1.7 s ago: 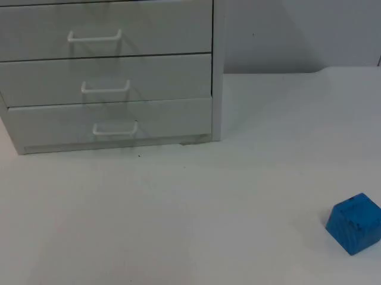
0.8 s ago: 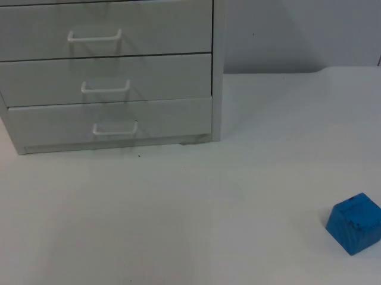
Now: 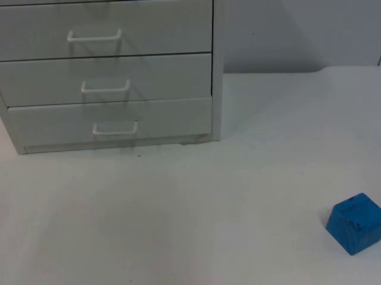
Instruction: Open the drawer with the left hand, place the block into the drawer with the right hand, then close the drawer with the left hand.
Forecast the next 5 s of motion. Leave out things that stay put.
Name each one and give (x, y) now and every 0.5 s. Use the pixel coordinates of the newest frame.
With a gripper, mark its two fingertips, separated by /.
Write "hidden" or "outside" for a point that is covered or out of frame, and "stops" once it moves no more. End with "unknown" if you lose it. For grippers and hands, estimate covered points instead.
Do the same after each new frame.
grey drawer with white handle: (113, 123) (113, 123) (113, 123) (113, 123) (113, 123) (113, 123) (113, 123) (113, 123) (113, 129) (113, 141) (114, 155)
robot's left gripper: outside outside (44, 119)/(64, 155) (100, 133)/(101, 157) (114, 147)/(113, 167) (117, 127)/(118, 146) (119, 119)/(121, 137) (125, 132)/(128, 150) (115, 138)/(116, 143) (114, 201)/(114, 205) (116, 227)/(116, 231)

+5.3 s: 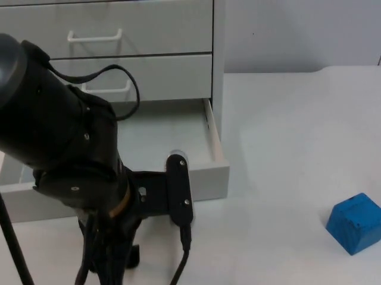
blue block: (355, 224) (355, 224) (355, 224) (355, 224) (355, 224) (355, 224) (355, 224) (355, 224) (350, 217) (320, 186) (291, 154)
robot's left gripper: (122, 222)/(122, 265) (103, 200)/(110, 255) (93, 150)/(122, 200) outside outside stops
robot's right gripper: outside outside outside outside outside outside outside outside (344, 210)/outside (352, 225)/(379, 213) (348, 140)/(378, 131)

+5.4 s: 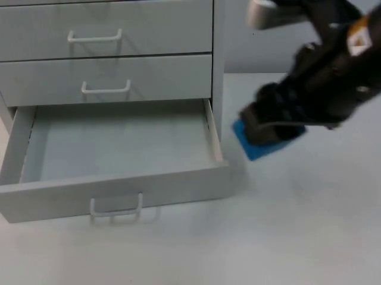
blue block: (268, 128) (213, 142) (159, 155) (148, 158) stops
robot's right gripper: (249, 120)/(280, 109) (150, 109)/(179, 99) (132, 147)/(159, 137) (129, 142)/(161, 131) (153, 105)/(192, 92) (217, 164)/(256, 145) (268, 140)/(306, 123) (371, 130)/outside outside outside outside

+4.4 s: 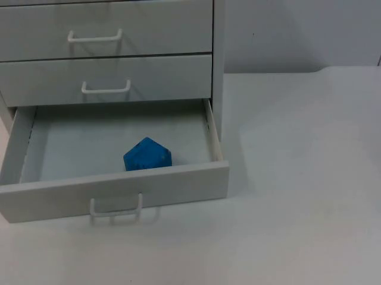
blue block: (148, 158) (148, 158) (148, 158) (148, 158) (148, 158) (148, 158) (148, 158) (148, 158) (148, 158) (148, 158) (146, 148)
robot's left gripper: outside outside outside outside outside (72, 156)/(72, 157) (133, 188)/(133, 188) (162, 216)/(162, 217) (132, 202)/(132, 202) (120, 198)/(120, 198) (118, 198)/(118, 198)

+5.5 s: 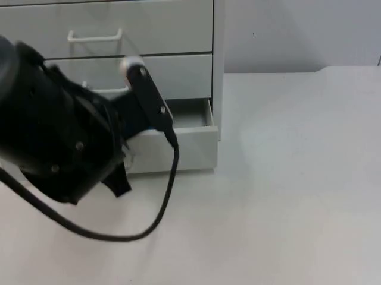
grey drawer with white handle: (111, 138) (111, 140) (111, 139) (110, 138) (111, 131) (113, 122) stops
robot's left gripper: (95, 127)/(95, 127) (100, 139)/(100, 139) (122, 137)/(122, 137) (126, 150)/(126, 150) (105, 136)/(105, 136) (87, 125)/(87, 125) (111, 158)/(111, 158) (69, 72)/(69, 72) outside outside outside

